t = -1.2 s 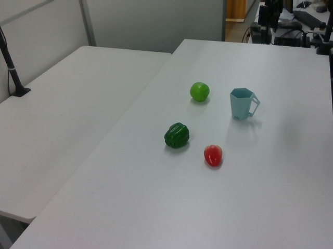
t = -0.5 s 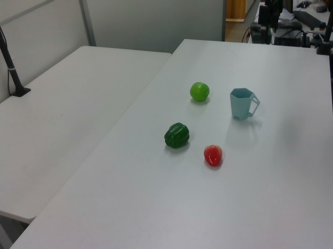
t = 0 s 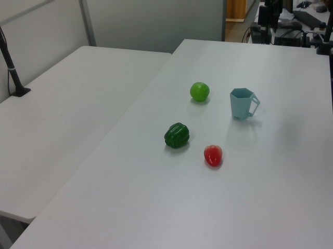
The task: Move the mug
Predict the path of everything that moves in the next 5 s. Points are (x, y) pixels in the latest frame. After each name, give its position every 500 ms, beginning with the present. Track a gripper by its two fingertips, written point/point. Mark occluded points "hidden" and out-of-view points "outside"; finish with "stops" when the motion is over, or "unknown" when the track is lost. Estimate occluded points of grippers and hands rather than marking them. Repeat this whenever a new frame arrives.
gripper: (274, 28)/(264, 37) (271, 34)/(263, 40) (271, 37)/(263, 43) (270, 41)/(263, 47) (259, 59)/(253, 67) (266, 80)/(261, 91) (271, 79)/(266, 89) (268, 90)/(263, 100) (263, 100)/(257, 110) (255, 106)/(251, 113) (251, 108)/(249, 112)

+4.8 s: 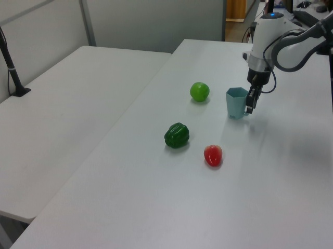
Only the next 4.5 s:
light blue hexagonal mug: (238, 103) (235, 102) (234, 98) (238, 79) (239, 58) (241, 56) (237, 65) (230, 71) stops
gripper: (252, 108)/(249, 113) (250, 108)/(249, 111) (249, 105)/(247, 107) (254, 85)/(252, 88) (254, 64)/(251, 66) (258, 61)/(255, 63) (250, 73)/(247, 74) (242, 78)/(238, 80) (244, 77)/(235, 80) (246, 70)/(232, 76)

